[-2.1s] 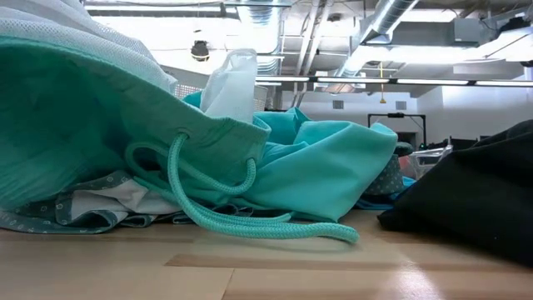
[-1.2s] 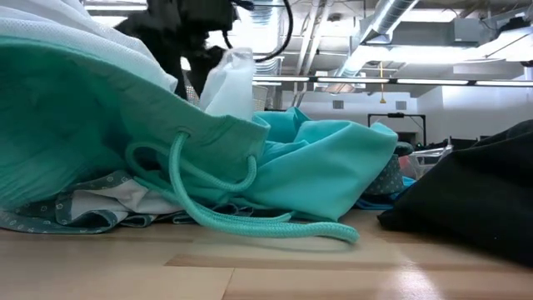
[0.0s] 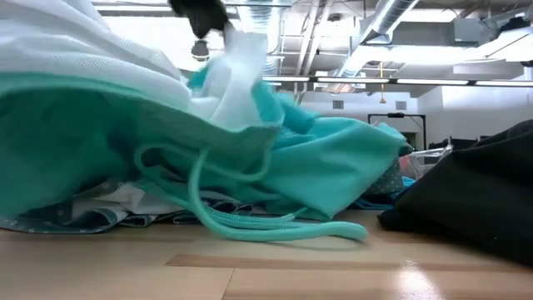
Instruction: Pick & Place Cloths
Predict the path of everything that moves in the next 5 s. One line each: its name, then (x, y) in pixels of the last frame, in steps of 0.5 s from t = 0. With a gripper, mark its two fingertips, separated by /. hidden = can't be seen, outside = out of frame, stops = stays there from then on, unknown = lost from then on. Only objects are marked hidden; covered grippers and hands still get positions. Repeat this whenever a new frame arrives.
teal shorts with white mesh lining: (171, 132) (169, 135) (169, 135) (170, 136) (254, 67) (315, 57) (280, 57) (223, 56) (167, 54) hidden hidden
robot's left gripper: (238, 31)/(238, 31) outside outside outside outside outside outside outside outside outside outside
robot's right gripper: outside outside (203, 66)/(244, 89) (237, 119)/(246, 122) outside outside outside outside outside outside outside

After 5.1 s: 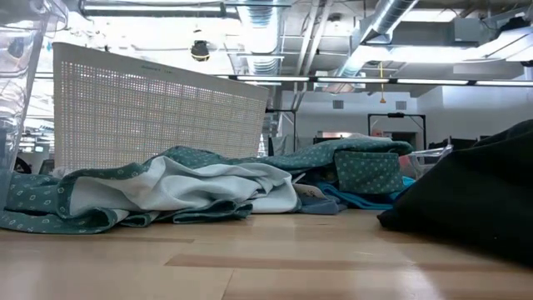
teal shorts with white mesh lining: hidden hidden hidden hidden hidden (34, 68) (39, 67) (42, 108) (31, 119) (26, 113) (27, 108)
green patterned shirt: (200, 187) (200, 187) (200, 187) (201, 187) (207, 185) stops
clear plastic bin: (17, 92) (17, 92) (17, 92) (20, 94) (38, 102) (54, 108) (54, 109) (53, 111) (41, 109) (35, 107) (35, 107)

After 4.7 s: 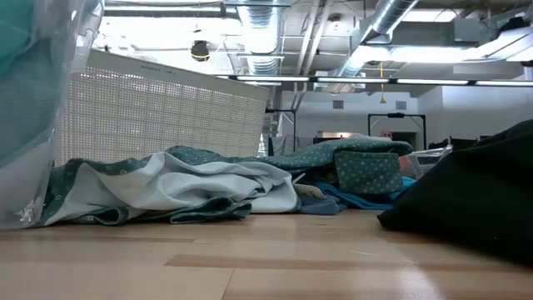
teal shorts with white mesh lining: (27, 108) (27, 108) (27, 108) (27, 108) (27, 108) (25, 104) (21, 94) (19, 82) (16, 92) stops
clear plastic bin: (35, 107) (35, 107) (35, 107) (35, 107) (35, 107) (33, 108) (36, 101) (31, 90) (29, 99) stops

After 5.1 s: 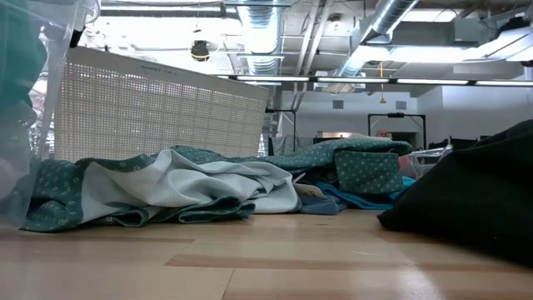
teal shorts with white mesh lining: (15, 96) (15, 96) (15, 96) (15, 88) (16, 85) (17, 88) hidden hidden (8, 96) (30, 101) (55, 112)
green patterned shirt: (200, 183) (200, 183) (200, 183) (200, 183) (200, 183) (200, 183) (200, 183) (200, 183) (200, 183) (210, 182) (223, 179)
clear plastic bin: (29, 102) (29, 102) (29, 102) (31, 103) (32, 103) (26, 84) (11, 36) (14, 56) (22, 93) (47, 102) (72, 111)

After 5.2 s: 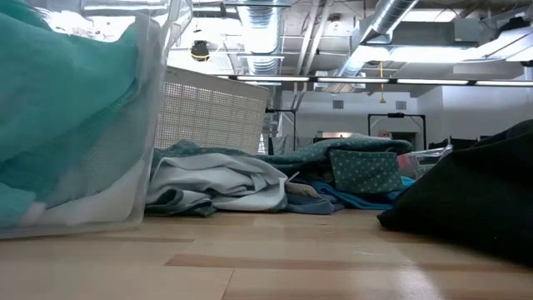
teal shorts with white mesh lining: (67, 121) (67, 123) hidden hidden (2, 67) (3, 62) stops
green patterned shirt: (229, 177) (229, 177) (223, 177) (215, 177) stops
clear plastic bin: (82, 115) (82, 115) (57, 100) (26, 82) (21, 98) stops
robot's left gripper: outside outside outside outside outside outside outside outside (248, 83)/(242, 69) (243, 116)/(240, 110) (206, 163)/(200, 162)
robot's right gripper: outside outside outside outside outside outside outside/(253, 12) outside outside outside outside

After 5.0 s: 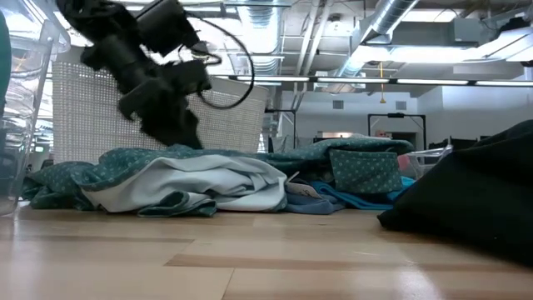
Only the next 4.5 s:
green patterned shirt: (212, 178) (210, 175) (218, 146) (212, 60) (212, 37) (216, 64) (204, 88) (192, 111) (187, 122) (185, 125)
robot's left gripper: (206, 163)/(200, 162) (186, 166)/(185, 163) (241, 12)/(240, 12) outside outside outside (211, 33)/(211, 33) (205, 57)/(205, 56) (188, 77)/(192, 76) (194, 69)/(202, 61)

